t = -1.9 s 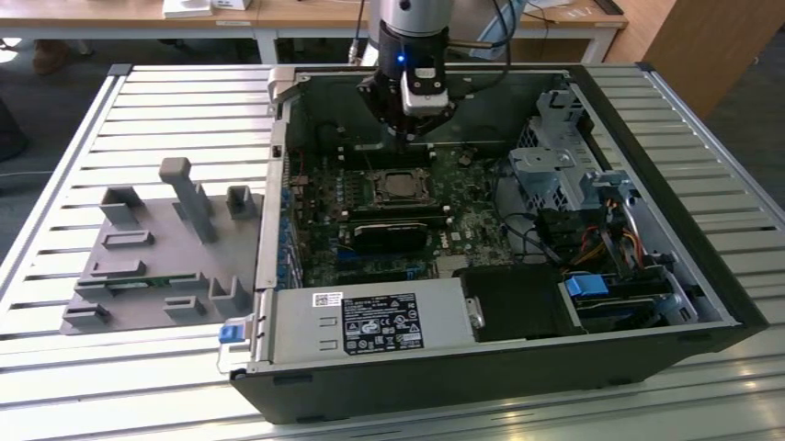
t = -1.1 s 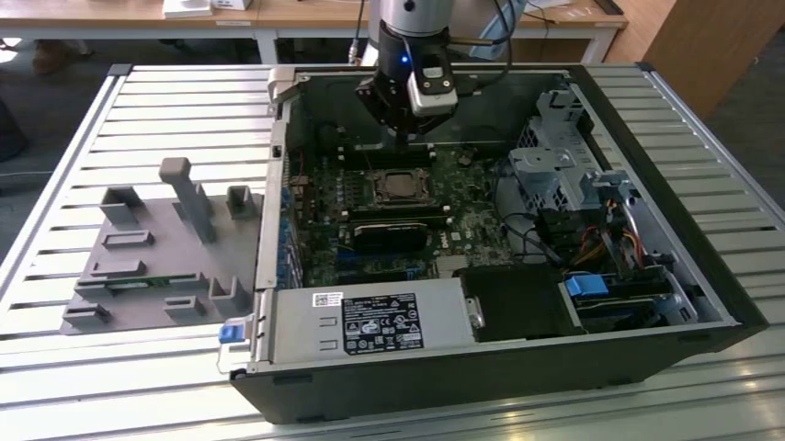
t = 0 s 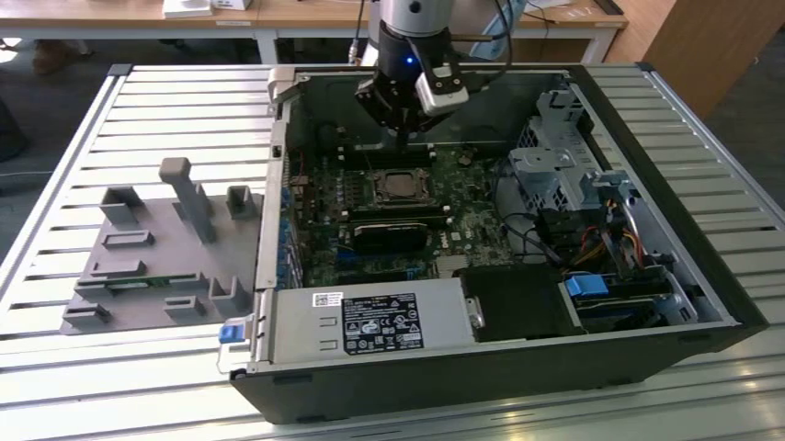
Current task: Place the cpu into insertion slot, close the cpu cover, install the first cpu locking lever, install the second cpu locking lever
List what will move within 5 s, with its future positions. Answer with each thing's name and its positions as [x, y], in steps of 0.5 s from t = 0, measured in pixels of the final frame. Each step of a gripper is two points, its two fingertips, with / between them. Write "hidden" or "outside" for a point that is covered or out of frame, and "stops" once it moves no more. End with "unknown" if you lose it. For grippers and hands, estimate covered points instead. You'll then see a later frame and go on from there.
gripper: [401, 157]/[400, 157] [401, 156]/[400, 156] [400, 155]/[400, 155] [400, 152]/[399, 152] [393, 153]/[393, 153] [385, 155]/[385, 155] [377, 157]/[376, 157] [368, 158]/[368, 158] [360, 160]/[359, 160] [354, 161]/[353, 161] [352, 159]/[352, 159]

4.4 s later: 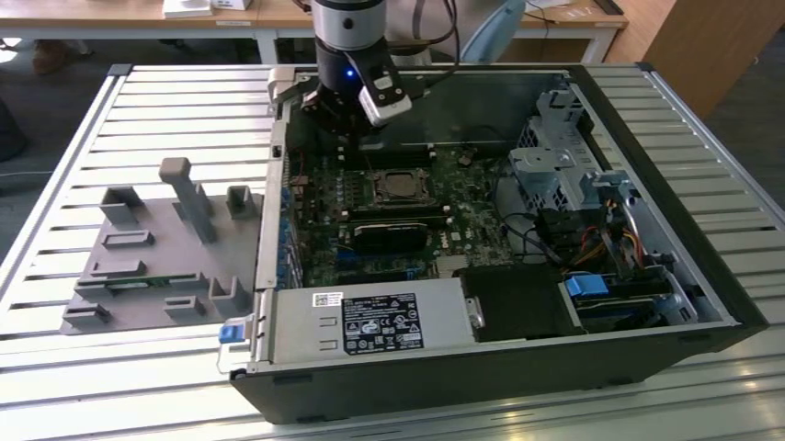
metal CPU locking lever: [368, 160] [368, 160] [368, 160] [370, 160] [371, 160] [372, 160] [373, 159] [381, 159] [394, 162] stops
gripper: [354, 161]/[354, 161] [352, 160]/[352, 160] [352, 158]/[352, 158] [352, 156]/[352, 156] [355, 155]/[355, 155] [361, 155]/[360, 155] [368, 154]/[367, 154] [377, 154]/[377, 154] [384, 154]/[384, 154] stops

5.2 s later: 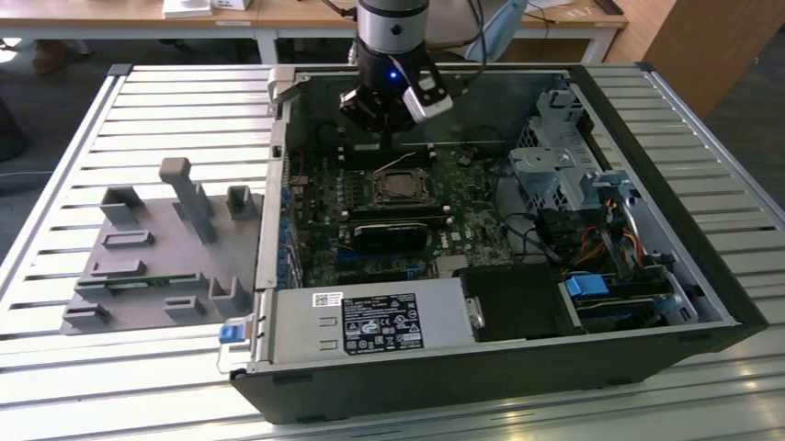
gripper: [385, 156]/[384, 156] [387, 157]/[386, 157] [390, 158]/[389, 158] [391, 159]/[391, 159] [392, 160]/[392, 160] [393, 161]/[392, 161] [393, 161]/[393, 161] [395, 162]/[394, 162] stops

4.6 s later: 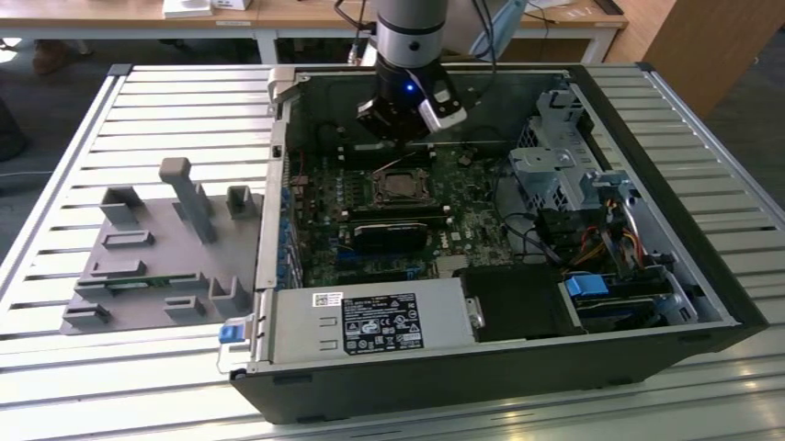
gripper: [398, 162]/[397, 162] [400, 162]/[400, 162] [402, 163]/[402, 163] [405, 164]/[404, 164] [406, 165]/[406, 165] [407, 168]/[406, 168] [408, 170]/[407, 170] stops

